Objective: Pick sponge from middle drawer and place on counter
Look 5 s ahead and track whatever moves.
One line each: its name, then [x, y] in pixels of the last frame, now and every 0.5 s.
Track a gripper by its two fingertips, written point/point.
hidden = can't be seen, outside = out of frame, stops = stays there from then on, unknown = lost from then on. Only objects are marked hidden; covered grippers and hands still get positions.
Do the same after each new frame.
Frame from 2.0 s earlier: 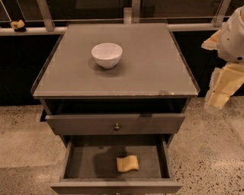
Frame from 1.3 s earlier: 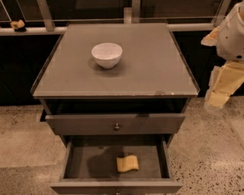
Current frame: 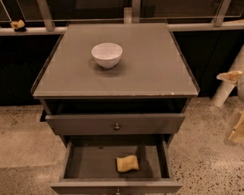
robot gripper with yellow fingers: [217, 77]/[230, 143] [212, 85]/[225, 147] [209, 99]/[223, 163] [207, 116]/[222, 185] [198, 130]/[212, 193] [189, 139]/[199, 193] [185, 139]/[191, 193] [184, 140]/[189, 193] [172, 149]/[181, 193] [153, 158]/[163, 193] [136, 165]/[146, 193]

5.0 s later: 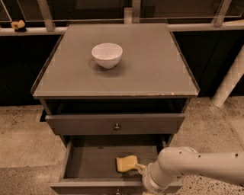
robot gripper with yellow fingers: [136, 165]/[146, 193] [137, 164]/[144, 193] [136, 162]/[141, 193] [132, 152]/[135, 189] [128, 143]/[129, 182] [128, 141]/[127, 181] [127, 139]/[125, 179] [125, 142]/[124, 184] [124, 142]/[124, 183] [123, 142]/[124, 183] [123, 138]/[122, 180]

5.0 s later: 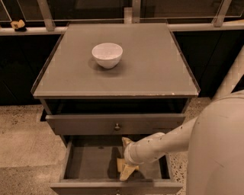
robot gripper with yellow fingers: [123, 138]/[122, 180] [124, 137]/[121, 177] [126, 136]/[121, 173] [126, 136]/[120, 171] [127, 138]/[122, 172] [129, 140]/[124, 172] [129, 139]/[124, 171] [131, 139]/[126, 172] [133, 141]/[129, 175] [135, 145]/[132, 179] [138, 151]/[134, 184]

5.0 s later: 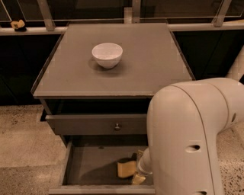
yellow sponge: [128, 169] [128, 169] [128, 169] [128, 169] [128, 169] [128, 170] [128, 171] [129, 172] [129, 168] [133, 165] [143, 166]
robot gripper with yellow fingers: [138, 151]/[134, 184] [137, 151]/[133, 185] [136, 152]/[132, 185] [136, 153]/[131, 185] [135, 155]/[131, 184] [134, 158]/[131, 182] [133, 160]/[131, 180] [134, 161]/[132, 181] [136, 160]/[132, 178] [140, 157]/[134, 174] [151, 156]/[144, 176]

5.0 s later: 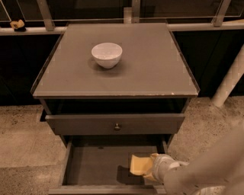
yellow sponge: [143, 166] [143, 163] [147, 163] [150, 158] [145, 144] [144, 139] [141, 123] [144, 105] [146, 86] [145, 83] [144, 72]
robot gripper with yellow fingers: [151, 156]/[144, 176] [151, 153]/[144, 174] [155, 153]/[148, 174] [158, 147]/[150, 169] [156, 134]/[146, 156] [154, 129]/[144, 151] [151, 112]/[142, 135] [155, 93]/[145, 117] [160, 74]/[148, 100] [158, 70]/[147, 96] [155, 59]/[145, 84]

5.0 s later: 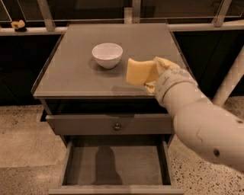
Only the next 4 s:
yellow sponge: [144, 72] [144, 50] [146, 57] [146, 63] [143, 63] [142, 65] [139, 71] [139, 69] [140, 62]
robot gripper with yellow fingers: [155, 59]/[145, 84] [155, 37]/[146, 63] [157, 43]/[148, 69] [156, 50]/[149, 74] [152, 49]/[147, 73] [150, 51]/[145, 75] [147, 58]/[143, 81] [147, 56]/[143, 79] [148, 50]/[144, 74]

